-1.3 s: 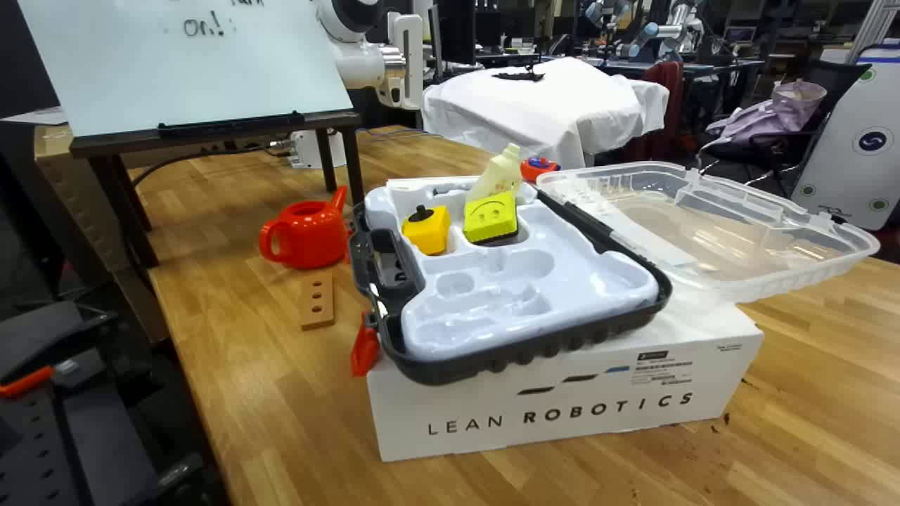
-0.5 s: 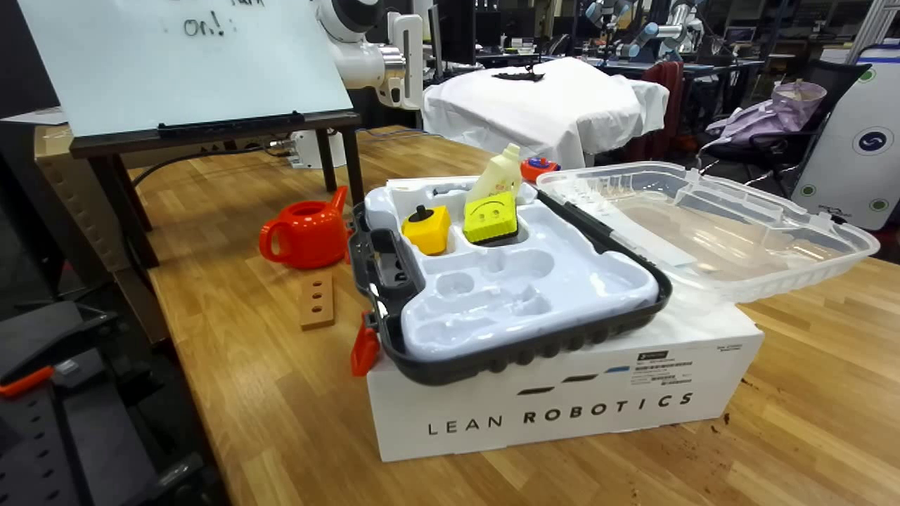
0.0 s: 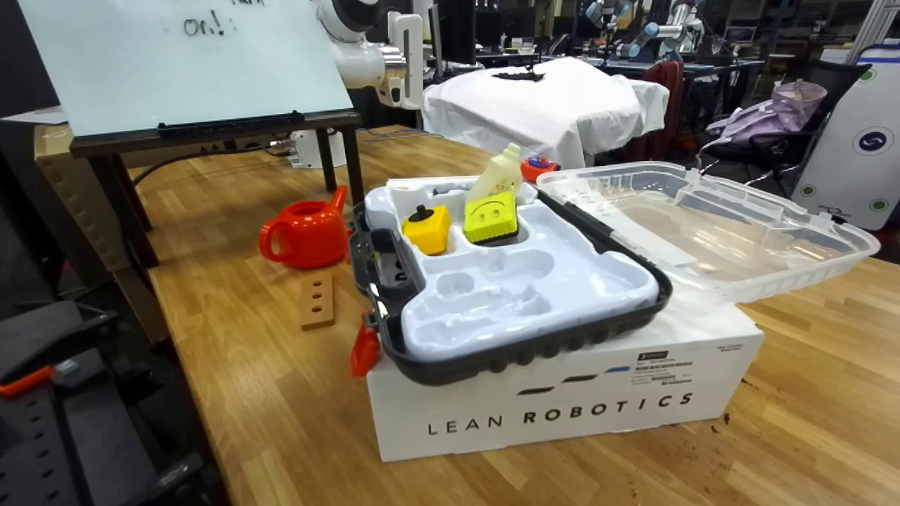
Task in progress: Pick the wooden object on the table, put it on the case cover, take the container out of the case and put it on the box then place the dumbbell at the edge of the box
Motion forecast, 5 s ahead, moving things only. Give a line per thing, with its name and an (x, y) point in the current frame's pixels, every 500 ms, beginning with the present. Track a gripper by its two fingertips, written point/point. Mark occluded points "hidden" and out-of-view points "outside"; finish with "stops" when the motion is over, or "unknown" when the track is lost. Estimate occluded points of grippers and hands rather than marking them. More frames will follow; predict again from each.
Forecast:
gripper: outside outside outside (309, 95)/(234, 80) (309, 97)/(233, 82) (316, 182)/(244, 164) (308, 202)/(235, 183) (319, 196)/(246, 181) (319, 258)/(253, 243) (322, 282)/(258, 267) (323, 281)/(259, 267)

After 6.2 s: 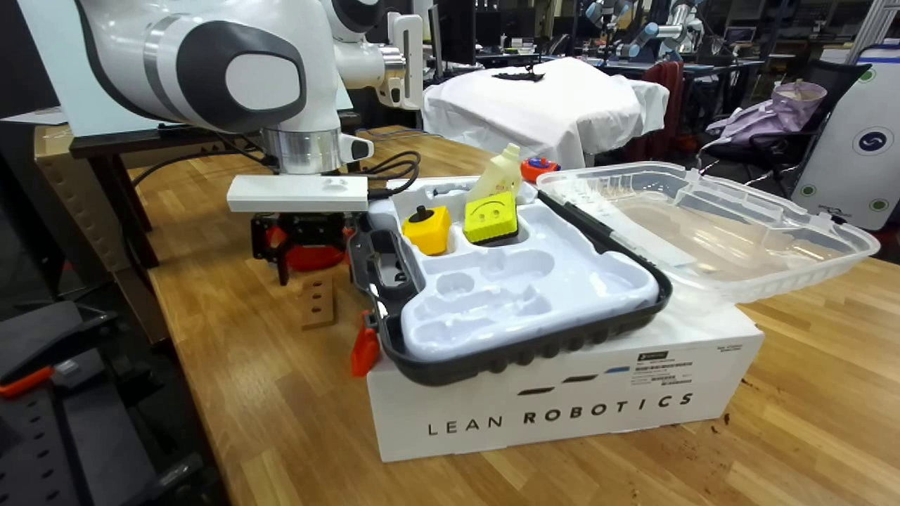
wooden block with holes: (318, 299) (318, 299) (318, 299) (316, 299) (317, 298) (321, 281) (321, 250) (312, 220) (315, 193) (315, 186) (315, 186)
gripper: (349, 277)/(287, 280) (343, 282)/(280, 285) (340, 285)/(282, 288) (332, 287)/(304, 288) (332, 287)/(304, 288) (341, 271)/(313, 272) (333, 238)/(304, 239) (325, 208)/(298, 206) (348, 181)/(321, 177) (351, 175)/(326, 170) (351, 175)/(326, 170)

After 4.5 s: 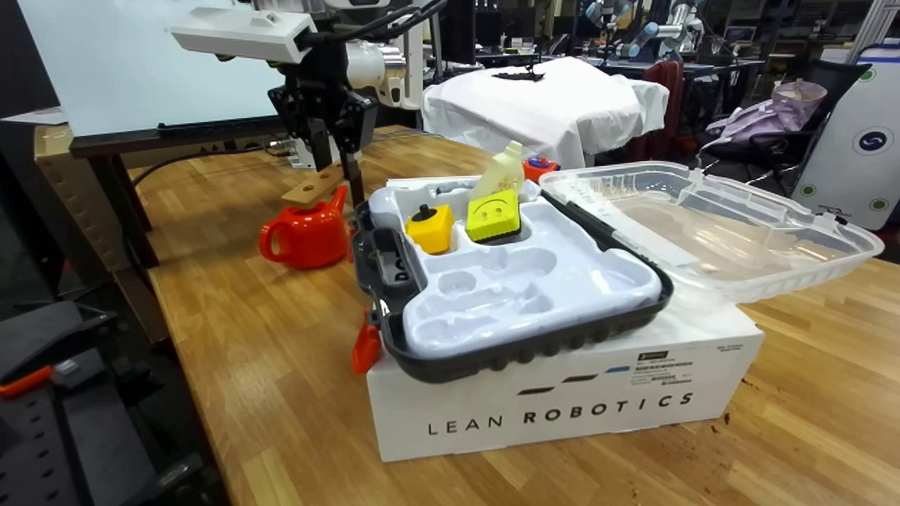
wooden block with holes: (315, 186) (315, 186) (373, 160) (452, 105) (491, 86) (492, 85) (506, 76) (612, 54) (638, 62) (645, 79) (652, 95)
gripper: (351, 175)/(326, 170) (351, 175)/(326, 170) (399, 152)/(374, 150) (490, 82)/(462, 85) (518, 72)/(490, 76) (518, 71)/(490, 75) (537, 59)/(507, 65) (660, 20)/(620, 33) (686, 32)/(646, 44) (685, 33)/(645, 45) (688, 71)/(650, 78)

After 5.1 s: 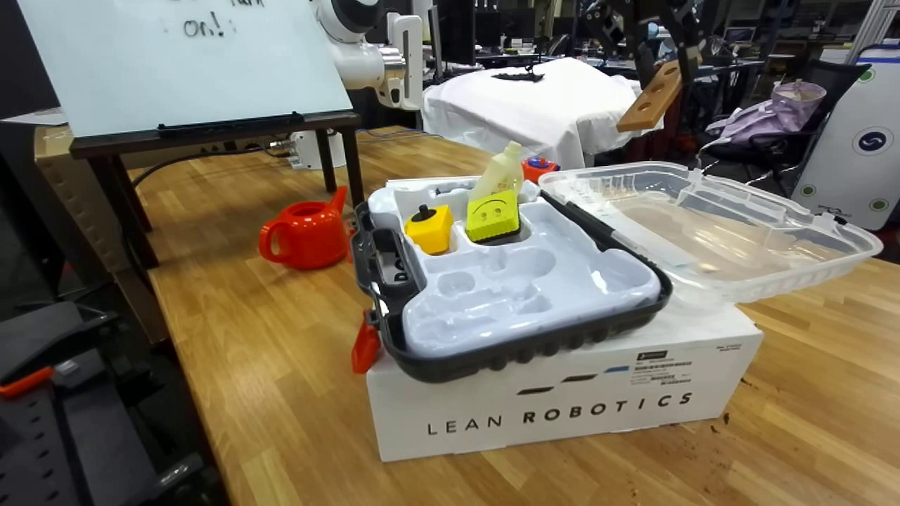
wooden block with holes: (652, 97) (654, 146) (656, 169) (641, 183) (629, 186) (621, 189) (619, 199) (620, 209) stops
gripper: (689, 80)/(652, 87) (686, 134)/(653, 136) (690, 161)/(657, 161) (672, 175)/(641, 174) (659, 174)/(630, 173) (648, 183)/(619, 181) (653, 185)/(611, 183) (655, 159)/(589, 157) (649, 162)/(584, 159) (653, 163)/(587, 162) (640, 173)/(575, 170)

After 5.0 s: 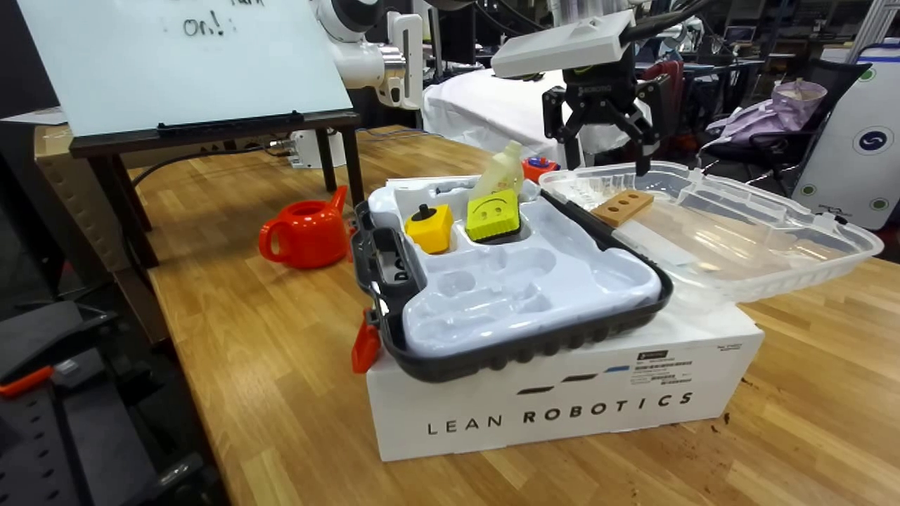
gripper: (640, 173)/(575, 170) (640, 148)/(572, 147) (616, 146)/(546, 144) (615, 145)/(545, 143) (606, 151)/(538, 148) (578, 169)/(511, 164) (556, 151)/(486, 148) (552, 153)/(481, 150) (549, 163)/(479, 158) (538, 168)/(480, 164) (519, 179)/(493, 176)

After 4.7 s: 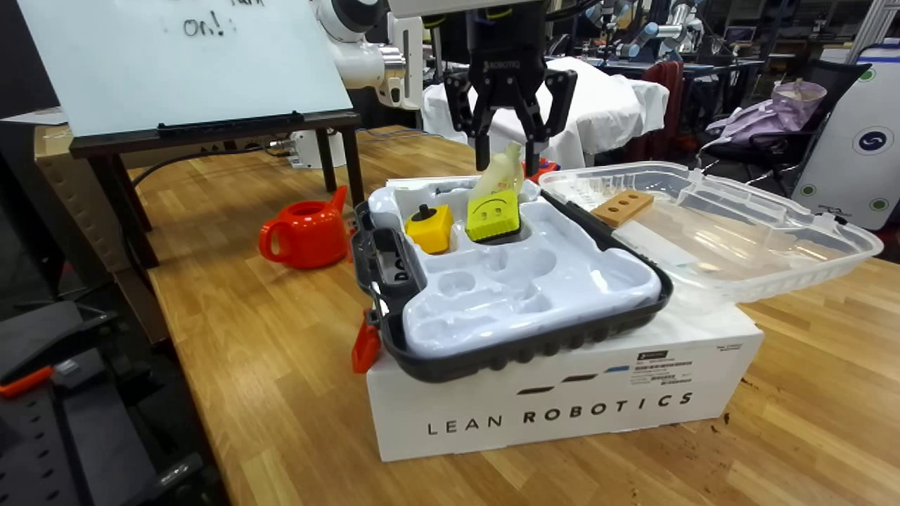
pale yellow bottle: (499, 174) (499, 180) (487, 155) (475, 128) (465, 113) (465, 132) (474, 150) (485, 159) hidden hidden hidden
gripper: (530, 174)/(485, 170) (519, 178)/(494, 176) (524, 155)/(499, 153) (509, 95)/(485, 95) (476, 103)/(455, 103) (478, 131)/(459, 130) (488, 138)/(462, 137) (510, 126)/(456, 125) (520, 109)/(462, 109) (518, 111)/(458, 110) (502, 126)/(442, 124)

